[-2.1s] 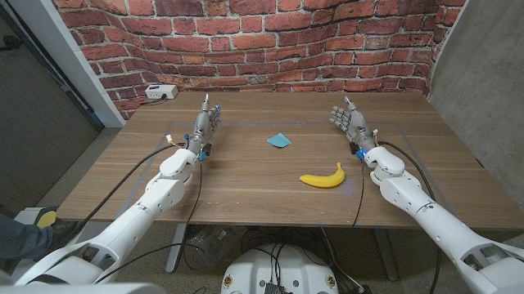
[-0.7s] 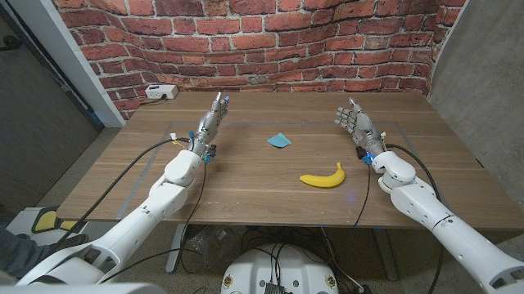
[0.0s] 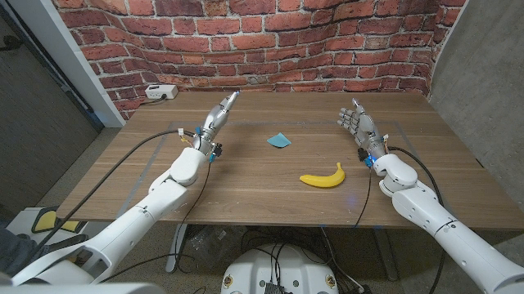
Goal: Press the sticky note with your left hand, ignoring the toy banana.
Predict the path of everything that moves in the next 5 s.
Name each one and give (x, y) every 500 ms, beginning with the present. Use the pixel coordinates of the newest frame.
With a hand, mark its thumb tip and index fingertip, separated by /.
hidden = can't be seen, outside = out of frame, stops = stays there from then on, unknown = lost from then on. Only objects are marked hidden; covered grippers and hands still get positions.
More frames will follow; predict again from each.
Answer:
left robot hand: (237, 92)/(238, 92) (244, 95)/(242, 91) (257, 102)/(251, 95) (270, 109)/(259, 97) (280, 113)/(268, 100) (288, 119)/(276, 106) (291, 124)/(278, 112) (293, 129)/(280, 118) (292, 134)/(281, 124) (289, 137)/(283, 130) (291, 142)/(284, 133)

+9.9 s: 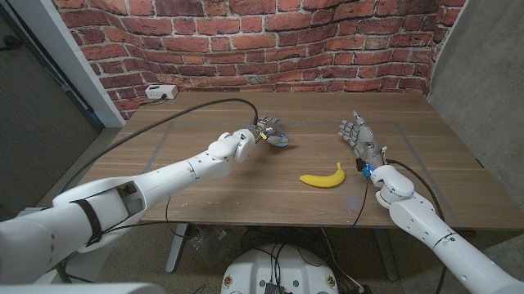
left robot hand: (287, 141)/(282, 135) (287, 138)/(281, 132) (287, 136)/(282, 131) (290, 136)/(285, 131) (292, 140)/(286, 134) (292, 143)/(287, 137) (293, 145)/(287, 139) (296, 146)/(289, 139) (298, 146)/(291, 140) (298, 147)/(291, 141) (304, 150)/(295, 143)

